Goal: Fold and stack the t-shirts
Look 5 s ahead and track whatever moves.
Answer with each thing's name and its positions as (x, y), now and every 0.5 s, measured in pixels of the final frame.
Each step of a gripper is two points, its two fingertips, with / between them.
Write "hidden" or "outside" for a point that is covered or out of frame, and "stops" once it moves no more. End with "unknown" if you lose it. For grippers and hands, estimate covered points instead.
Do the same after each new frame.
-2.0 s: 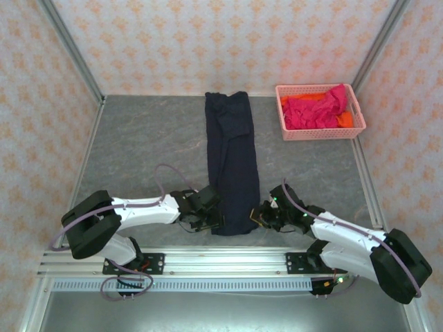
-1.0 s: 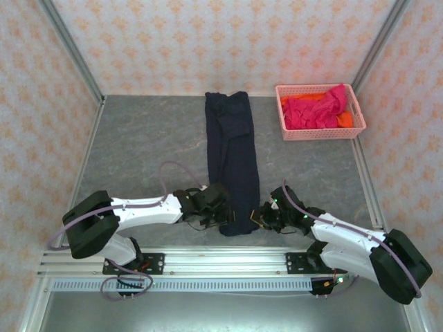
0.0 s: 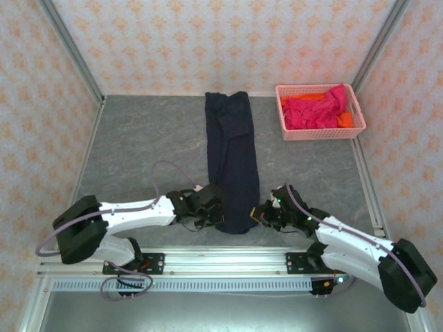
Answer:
navy blue t-shirt: (233, 163) (231, 149) (230, 142) (230, 139) (231, 138) (232, 135) (233, 134) (233, 135) (233, 141) (235, 151) (236, 167)
robot's left gripper: (220, 220)/(220, 219) (212, 198)/(212, 198) (215, 167)/(215, 167) (216, 159)/(216, 159) (216, 156)/(217, 156) (220, 147)/(223, 145) (205, 151)/(226, 141) (204, 173)/(224, 167) (217, 168)/(223, 167) (212, 186)/(217, 185) (200, 198)/(209, 197)
robot's right gripper: (252, 215)/(252, 216) (249, 189)/(250, 190) (245, 160)/(245, 161) (245, 154)/(245, 154) (244, 148)/(244, 148) (244, 138)/(246, 141) (250, 124)/(259, 134) (251, 146)/(260, 152) (246, 159)/(251, 161) (247, 179)/(251, 181) (251, 193)/(257, 196)

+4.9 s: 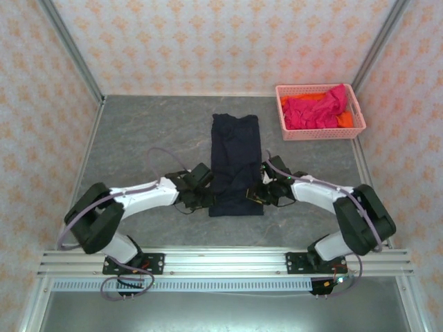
robot's left gripper: (204, 204)/(211, 202) (159, 183)/(176, 176) (155, 188)/(173, 182) (162, 189)/(179, 183) (193, 185)/(209, 184) (214, 176)/(221, 175) (218, 169)/(218, 169) (219, 159)/(219, 159) (207, 162)/(218, 160) (200, 168)/(224, 166) (202, 201)/(220, 198)
robot's right gripper: (249, 196)/(254, 199) (226, 184)/(247, 172) (220, 186)/(233, 166) (223, 157)/(239, 140) (242, 146)/(260, 143) (246, 171)/(252, 172) (252, 165)/(253, 166) (256, 161)/(256, 161) (252, 153)/(266, 155) (259, 158)/(273, 162) (262, 199)/(270, 205)

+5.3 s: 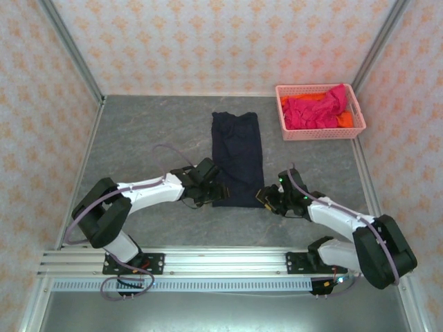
navy blue t-shirt: (237, 161) (237, 161) (236, 160) (237, 160) (235, 170) (235, 160) (237, 151) (238, 145) (235, 138) (232, 131) (231, 129)
robot's left gripper: (210, 200)/(224, 196) (209, 205)/(221, 201) (216, 203)/(216, 203) (213, 201)/(213, 201) (205, 206)/(205, 206) (209, 176)/(209, 176) (215, 146)/(215, 146) (218, 131)/(218, 131) (214, 125)/(214, 125) (207, 118)/(207, 118) (191, 127)/(209, 118)
robot's right gripper: (259, 197)/(265, 203) (258, 198)/(263, 204) (259, 201)/(259, 201) (261, 195)/(261, 195) (259, 202)/(259, 202) (260, 177)/(261, 177) (259, 144)/(259, 144) (258, 127)/(259, 127) (252, 113)/(253, 113) (239, 102)/(242, 105) (239, 100)/(250, 109)

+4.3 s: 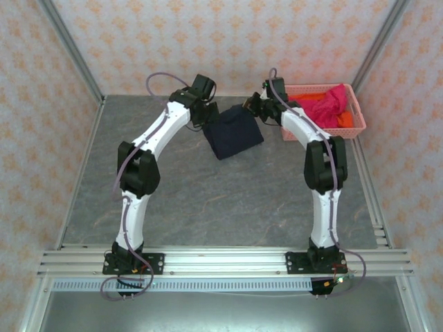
navy blue t-shirt: (233, 132) (232, 130) (230, 128) (231, 128) (230, 128) (226, 134) (213, 137) (200, 140) (185, 142) (159, 137) (138, 135)
robot's left gripper: (211, 119)/(211, 119) (199, 122)/(204, 120) (188, 113)/(210, 106) (205, 119)/(219, 116) (202, 125)/(219, 119) (185, 112)/(208, 104) (187, 129)/(212, 126) (203, 150)/(225, 154) (177, 144)/(198, 148) (152, 141)/(174, 145) (120, 142)/(143, 145)
robot's right gripper: (245, 106)/(245, 107) (235, 97)/(245, 106) (241, 105)/(252, 112) (237, 113)/(246, 119) (235, 115)/(244, 119) (231, 130)/(239, 134) (242, 132)/(253, 137) (258, 131)/(275, 139) (257, 133)/(273, 140) (256, 129)/(272, 137) (254, 129)/(270, 137)

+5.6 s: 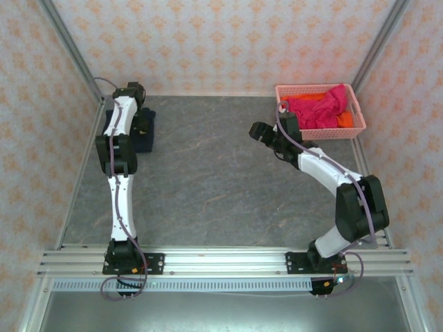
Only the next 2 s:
robot's left gripper: (116, 134)/(137, 133) (111, 136)/(132, 134) (121, 125)/(145, 122) (123, 158)/(149, 155) (128, 163)/(153, 161)
robot's right gripper: (254, 129)/(270, 137) (254, 129)/(271, 137) (259, 130)/(279, 137) (297, 146)/(321, 154) (312, 150)/(336, 159)

